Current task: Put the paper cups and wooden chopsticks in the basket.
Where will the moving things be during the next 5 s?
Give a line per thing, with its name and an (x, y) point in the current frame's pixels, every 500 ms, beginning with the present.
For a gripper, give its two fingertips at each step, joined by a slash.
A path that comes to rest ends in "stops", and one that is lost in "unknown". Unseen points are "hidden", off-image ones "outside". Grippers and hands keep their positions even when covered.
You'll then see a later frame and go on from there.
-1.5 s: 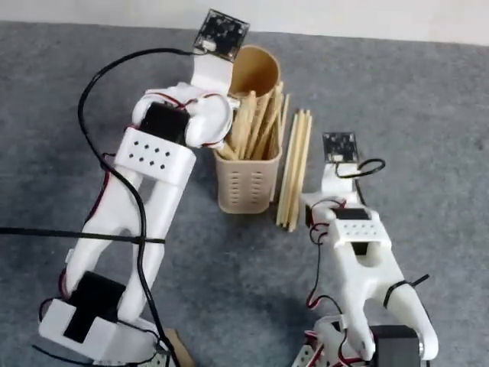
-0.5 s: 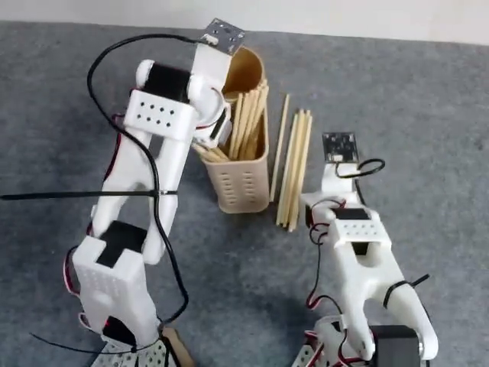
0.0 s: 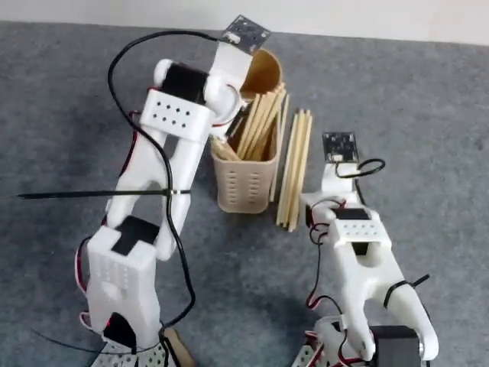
beige plastic basket: (244, 151) (231, 149) (217, 146) (209, 145) stops
stack of brown paper cups: (250, 80) (237, 77) (225, 74) (218, 72) stops
bunch of wooden chopsticks: (247, 127) (232, 125) (217, 122) (208, 121) stops
left gripper: (225, 133)/(217, 129) (210, 127)/(196, 121) (194, 120)/(176, 113) (180, 96)/(153, 88) (160, 77)/(122, 72) (139, 106)/(102, 105) (134, 133)/(109, 133) (130, 160)/(115, 161) (127, 177)/(119, 177) (128, 177)/(120, 178) (131, 178)/(123, 178)
right gripper: (315, 194)/(322, 194) (315, 194)/(322, 194) (315, 194)/(322, 194) (315, 194)/(322, 194) (315, 194)/(322, 194) (312, 192)/(320, 191) (306, 185)/(317, 184) (299, 178)/(314, 176) (299, 178)/(316, 176) (307, 187)/(324, 185) (300, 193)/(317, 190)

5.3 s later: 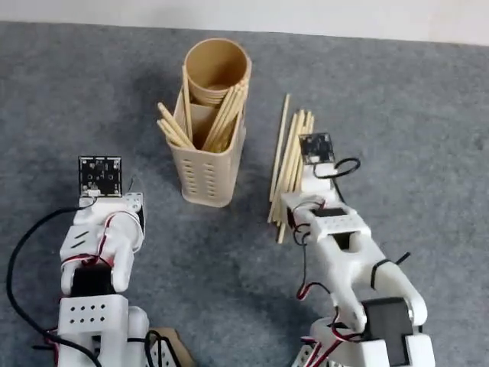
wooden chopstick: (304, 174) (314, 174) (317, 174) (336, 135) (314, 59) (258, 71) (216, 94) (200, 114) (181, 139) stops
wooden chopstick: (300, 168) (309, 167) (313, 169) (334, 130) (313, 55) (257, 67) (215, 90) (200, 113) (181, 143) stops
right gripper: (296, 196)/(313, 193) (308, 199)/(325, 197) (313, 191)/(322, 190) (332, 141)/(340, 141) (309, 61)/(318, 61) (254, 76)/(263, 75) (212, 100)/(221, 98) (208, 104)/(225, 96) (250, 99)/(279, 88) (307, 117)/(336, 113) (298, 167)/(322, 163)

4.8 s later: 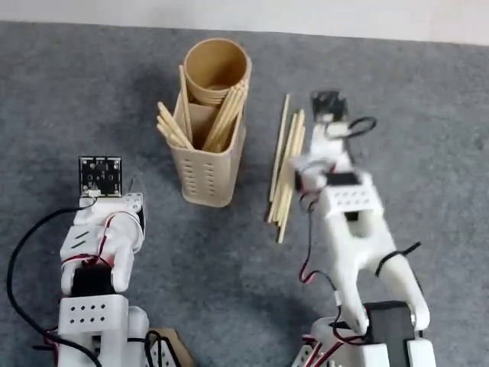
wooden chopstick: (292, 185) (292, 185) (292, 185) (296, 177) (314, 135) (332, 93) (309, 89) (310, 159) (313, 170) (314, 177) (313, 177)
wooden chopstick: (289, 167) (289, 167) (289, 167) (290, 168) (290, 164) (291, 161) (303, 171) stops
wooden chopstick: (287, 168) (287, 168) (286, 168) (284, 168) (280, 169) stops
wooden chopstick: (280, 148) (280, 148) (279, 147) (277, 147) (273, 147) (269, 147) stops
right gripper: (301, 161)/(325, 158) (294, 176)/(317, 172) (289, 188)/(307, 185) (291, 185)/(301, 183) (309, 141)/(318, 141) (326, 98)/(336, 99) (303, 93)/(313, 94) (304, 167)/(312, 169) (305, 172)/(318, 177) (302, 175)/(320, 181) (294, 173)/(314, 180)

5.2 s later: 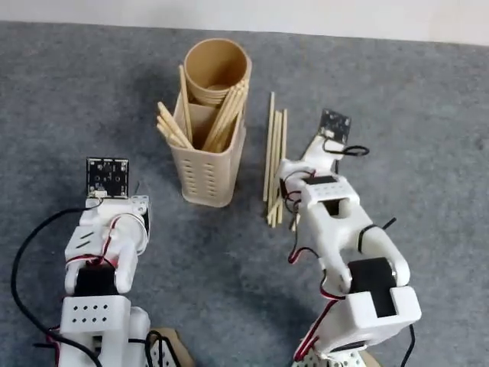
wooden chopstick: (313, 177) (313, 177) (316, 177) (295, 130) (268, 72) (237, 57) (210, 107) (221, 128) stops
wooden chopstick: (299, 171) (301, 172) (311, 175) (292, 129) (266, 70) (236, 55) (201, 106) (183, 134) stops
left gripper: (141, 180)/(134, 181) (141, 180)/(134, 181) (141, 180)/(134, 181) (144, 180)/(137, 181) (148, 180)/(141, 182) stops
right gripper: (291, 173)/(311, 179) (295, 176)/(313, 182) (305, 178)/(317, 183) (286, 131)/(297, 134) (260, 71)/(272, 71) (230, 58)/(243, 55) (201, 104)/(216, 99) (234, 96)/(267, 85) (280, 116)/(312, 108) (273, 163)/(297, 158) (278, 181)/(297, 177)

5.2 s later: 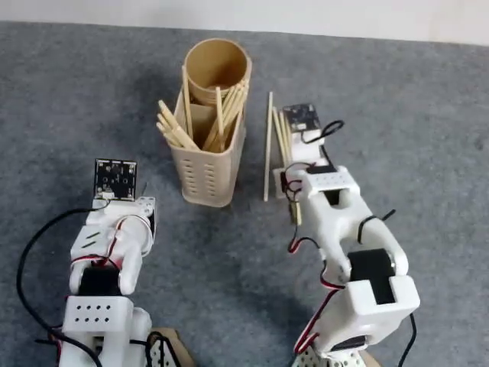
wooden chopstick: (293, 167) (294, 167) (298, 170) (303, 174) (303, 135) (263, 90) (211, 83) (212, 103) (214, 115) stops
wooden chopstick: (290, 168) (291, 168) (295, 172) (300, 177) (303, 138) (263, 93) (208, 85) (199, 103) (195, 116) stops
right gripper: (284, 180)/(301, 177) (288, 176)/(304, 174) (292, 175)/(306, 173) (296, 177)/(307, 175) (299, 134)/(308, 133) (257, 88)/(268, 85) (203, 70)/(218, 65) (205, 74)/(228, 67) (231, 72)/(261, 64) (267, 94)/(300, 86) (267, 150)/(293, 145)

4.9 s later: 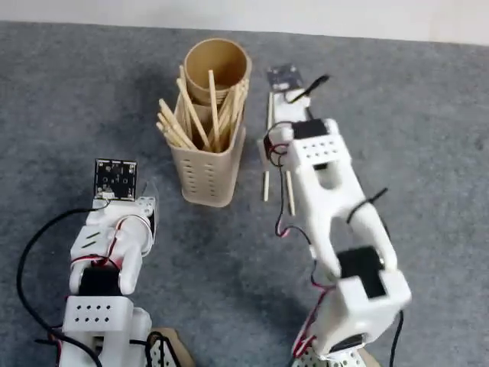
wooden chopstick: (215, 115) (215, 115) (215, 115) (215, 115) (219, 115) (219, 115) (219, 115) (219, 115) (219, 115) (222, 119) (225, 122)
wooden chopstick: (196, 119) (196, 119) (196, 119) (200, 121) (208, 125) (208, 125) (208, 125) (208, 125) (212, 125) (215, 126) (218, 126)
wooden chopstick: (287, 160) (287, 160) (287, 160) (284, 160) (279, 158) (301, 142) (241, 83) (180, 99) (196, 86) (191, 95) (186, 103)
wooden chopstick: (269, 147) (266, 147) (266, 147) (265, 147) (273, 148) (300, 125) (237, 63) (170, 84) (179, 75) (181, 93) (184, 110)
right gripper: (267, 147)/(293, 142) (265, 162)/(290, 156) (260, 161)/(285, 155) (258, 170)/(281, 164) (274, 171)/(283, 169) (296, 148)/(305, 147) (233, 68)/(244, 64) (171, 97)/(182, 92) (197, 102)/(215, 92) (242, 132)/(256, 126) (288, 162)/(296, 159)

